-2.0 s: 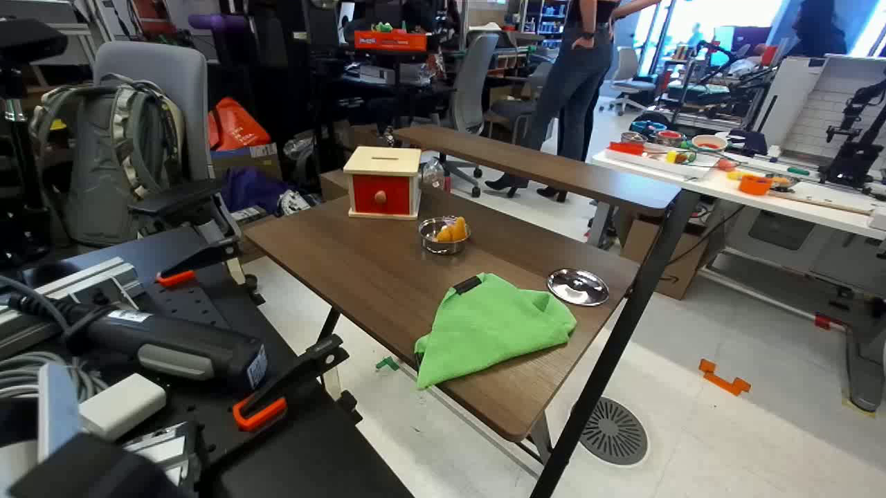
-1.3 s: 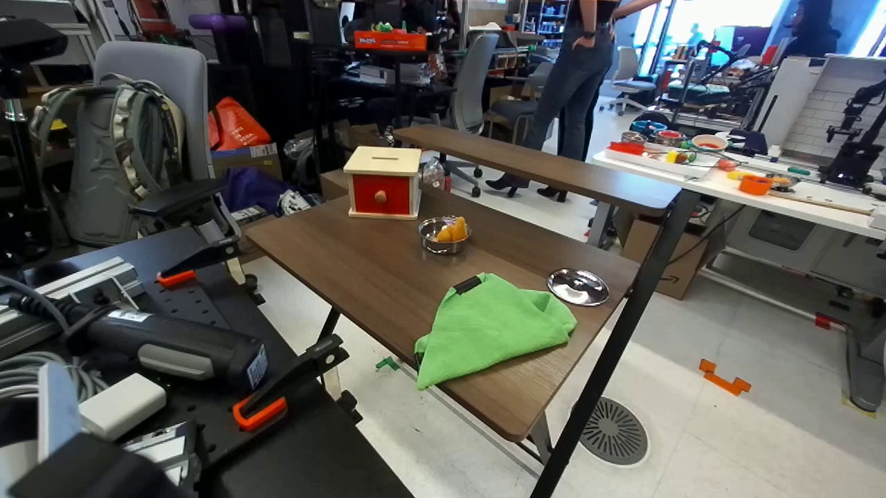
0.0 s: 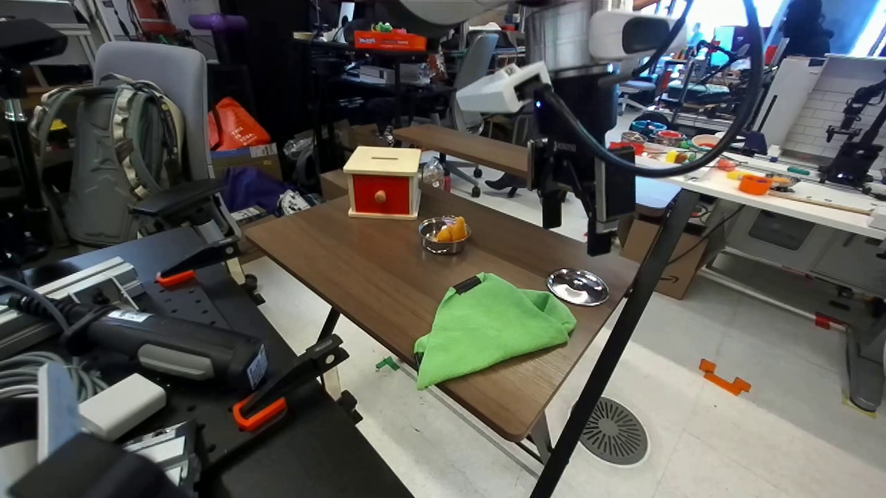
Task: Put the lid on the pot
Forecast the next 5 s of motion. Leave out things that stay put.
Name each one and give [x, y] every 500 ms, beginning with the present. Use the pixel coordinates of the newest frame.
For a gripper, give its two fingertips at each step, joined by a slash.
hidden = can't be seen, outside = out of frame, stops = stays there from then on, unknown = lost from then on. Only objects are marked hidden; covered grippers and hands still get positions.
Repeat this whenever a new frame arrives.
gripper: [599, 254]/[555, 230] [597, 261]/[568, 233] [597, 286]/[580, 254] [597, 304]/[585, 270] [591, 299]/[586, 283] [592, 289]/[592, 289] [597, 296]/[592, 281] [593, 295]/[584, 263] [587, 298]/[581, 274] [584, 293]/[583, 286] [588, 287]/[586, 280]

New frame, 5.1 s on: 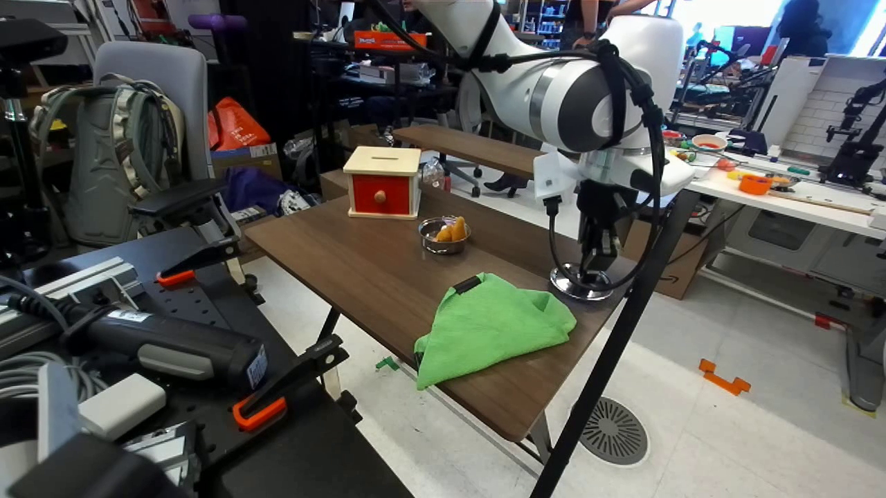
round steel lid: [581, 282] [559, 241] [523, 229] [485, 220] [460, 216] [441, 215] [438, 223] [447, 228] [453, 231] stops
gripper: [588, 283]/[586, 276] [569, 243]/[568, 237] [521, 229]/[520, 222] [488, 225]/[487, 219] [467, 208]/[465, 202] [448, 217]/[445, 211] [442, 223]/[440, 217] [451, 228]/[448, 222] [462, 234]/[457, 224] [471, 242]/[456, 219] [476, 229]/[459, 203]

